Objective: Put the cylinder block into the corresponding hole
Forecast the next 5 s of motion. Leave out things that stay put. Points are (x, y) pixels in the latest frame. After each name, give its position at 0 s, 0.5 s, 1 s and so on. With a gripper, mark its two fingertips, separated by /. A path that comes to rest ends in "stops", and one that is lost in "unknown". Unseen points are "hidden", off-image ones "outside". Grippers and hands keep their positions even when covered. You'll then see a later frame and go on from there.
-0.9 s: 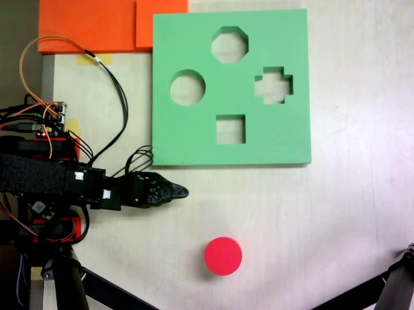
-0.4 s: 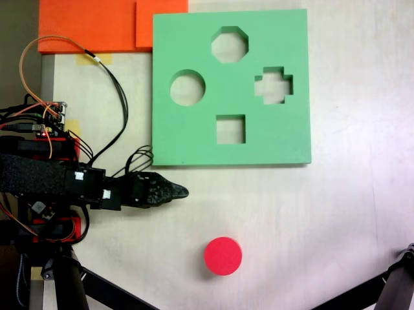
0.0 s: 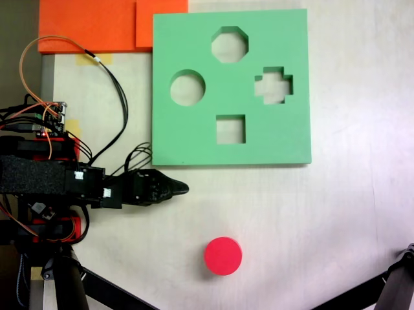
red cylinder block: (223, 256) (223, 256) (223, 256) (223, 256) (223, 256) (223, 256) (231, 253) (235, 250) (224, 238) (206, 175) (195, 124)
gripper: (183, 190)/(157, 192) (194, 205)/(177, 198) (183, 236)/(187, 211) (185, 253)/(186, 214) (211, 265)/(213, 223) (229, 279)/(233, 236) (236, 277)/(239, 237) (247, 267)/(248, 240) (234, 263)/(236, 236) (219, 194)/(218, 170) (197, 97)/(179, 91)

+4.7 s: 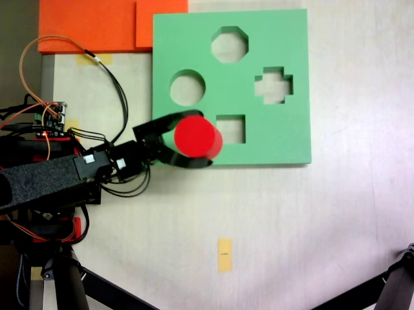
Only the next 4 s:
red cylinder block: (198, 138) (193, 114) (188, 91) (184, 74) (185, 78) (185, 81) stops
gripper: (215, 143)/(203, 127) (193, 85)/(172, 84) (205, 81)/(181, 84) (203, 71)/(179, 76) (207, 70)/(182, 76) (200, 89)/(170, 95) (193, 127)/(170, 129) (215, 172)/(199, 175) (188, 193)/(165, 193)

